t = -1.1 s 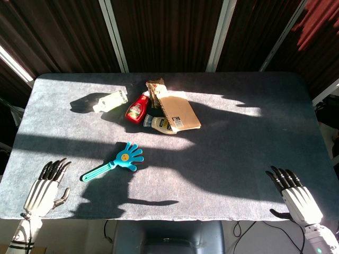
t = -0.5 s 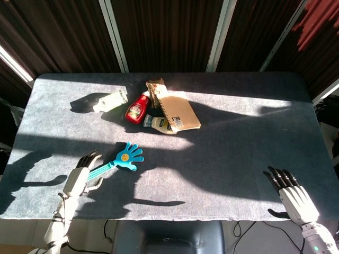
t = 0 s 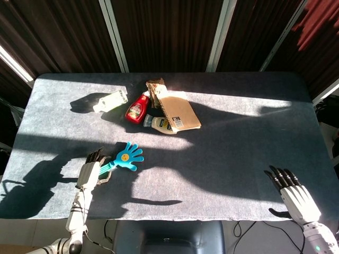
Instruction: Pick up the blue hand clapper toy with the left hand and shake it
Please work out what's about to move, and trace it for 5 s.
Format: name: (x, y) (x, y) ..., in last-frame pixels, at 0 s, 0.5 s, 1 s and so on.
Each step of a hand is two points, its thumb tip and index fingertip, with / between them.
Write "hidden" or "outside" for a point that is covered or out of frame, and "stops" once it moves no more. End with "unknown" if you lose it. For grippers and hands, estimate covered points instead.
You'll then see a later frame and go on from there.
blue hand clapper toy: (118, 162) (118, 162) (118, 162) (119, 162) (118, 161) (117, 159) (101, 152) (74, 143) (117, 174) (51, 137) (108, 161)
left robot hand: (111, 171)/(111, 157) (113, 169)/(113, 157) (114, 169)/(115, 158) (115, 169)/(115, 159) (115, 167)/(115, 159) (114, 165)/(115, 157) (98, 161)/(98, 152) (73, 156)/(71, 144) (110, 178)/(114, 169) (57, 152)/(54, 141) (102, 168)/(104, 157)

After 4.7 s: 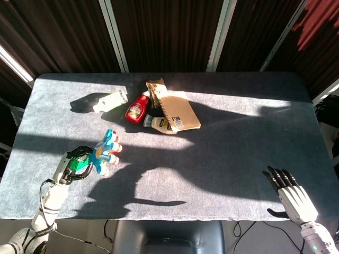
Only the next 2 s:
blue hand clapper toy: (97, 156) (116, 165) (126, 171) stops
left robot hand: (92, 164)/(94, 152) (109, 170)/(112, 160) (118, 175)/(123, 161) (97, 180)/(102, 157) (69, 187)/(71, 161)

